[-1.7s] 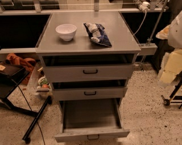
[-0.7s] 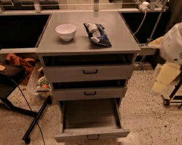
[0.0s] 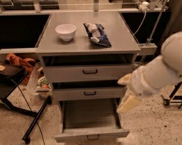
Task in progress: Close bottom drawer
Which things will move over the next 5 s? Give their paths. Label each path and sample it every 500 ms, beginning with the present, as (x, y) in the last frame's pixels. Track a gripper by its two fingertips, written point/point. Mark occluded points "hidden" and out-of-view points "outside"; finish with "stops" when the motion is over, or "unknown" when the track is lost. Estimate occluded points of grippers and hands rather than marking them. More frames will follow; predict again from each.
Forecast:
robot gripper with yellow fingers: (118, 82)/(119, 112) (109, 100)/(109, 110) (106, 107)/(106, 110) (105, 108)/(105, 111) (100, 113)/(100, 116) (94, 117)/(94, 119) (90, 119)/(90, 121) (89, 123)/(89, 125) (86, 131)/(86, 133) (82, 141)/(82, 142) (77, 144)/(77, 144)

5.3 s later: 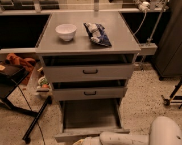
grey drawer with black handle: (92, 121) (92, 121) (92, 121) (92, 121) (92, 120) (91, 117) (91, 113) (91, 108) (90, 105) stops
robot gripper with yellow fingers: (73, 144)/(73, 144) (73, 144)/(73, 144) (72, 142)/(72, 143) (71, 139)/(71, 141) (70, 137)/(70, 139) (73, 132)/(71, 138) (77, 124)/(70, 144) (82, 120)/(72, 142) (82, 119)/(71, 141) (78, 121)/(71, 133) (76, 120)/(72, 127)

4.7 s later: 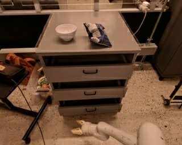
robot gripper with yellow fingers: (77, 121)/(71, 131) (75, 119)/(72, 125) (73, 116)/(72, 119) (72, 113)/(72, 115) (71, 111)/(71, 112) (71, 108)/(71, 110) (72, 108)/(72, 110) (73, 109)/(73, 110) (76, 111)/(75, 113) (80, 114)/(80, 115) (87, 114)/(87, 116)

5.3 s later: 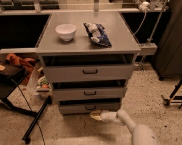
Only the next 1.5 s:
robot gripper with yellow fingers: (90, 114)/(90, 115) (94, 114)/(94, 115) (99, 114)/(99, 115) (104, 114)/(104, 116)

